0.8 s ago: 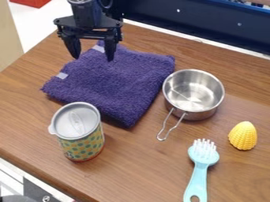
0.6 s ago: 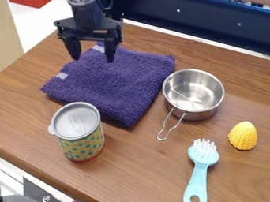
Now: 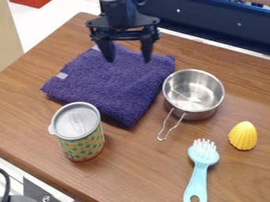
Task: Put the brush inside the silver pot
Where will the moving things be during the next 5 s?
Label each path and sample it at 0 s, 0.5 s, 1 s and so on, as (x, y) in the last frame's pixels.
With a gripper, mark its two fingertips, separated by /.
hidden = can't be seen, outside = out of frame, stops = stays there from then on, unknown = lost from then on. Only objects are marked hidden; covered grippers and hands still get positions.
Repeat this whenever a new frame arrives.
light blue brush: (201, 170) (201, 170) (201, 170) (201, 170) (201, 170) (201, 170) (202, 170) (200, 161) (200, 119) (198, 102) (195, 100)
black robot gripper: (111, 62)/(147, 63) (158, 101)/(203, 104) (177, 133)/(225, 139) (181, 154)/(228, 163) (182, 161)/(227, 170) (181, 165)/(225, 174) (184, 166)/(221, 173) (183, 157)/(219, 163) (181, 116)/(218, 114) (178, 98)/(215, 93) (175, 95)/(212, 90)

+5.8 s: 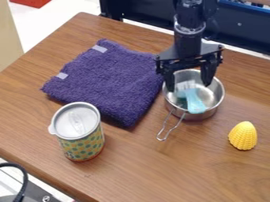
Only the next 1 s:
black robot gripper: (171, 91)/(206, 86) (162, 87)/(199, 87) (153, 83)/(192, 87)

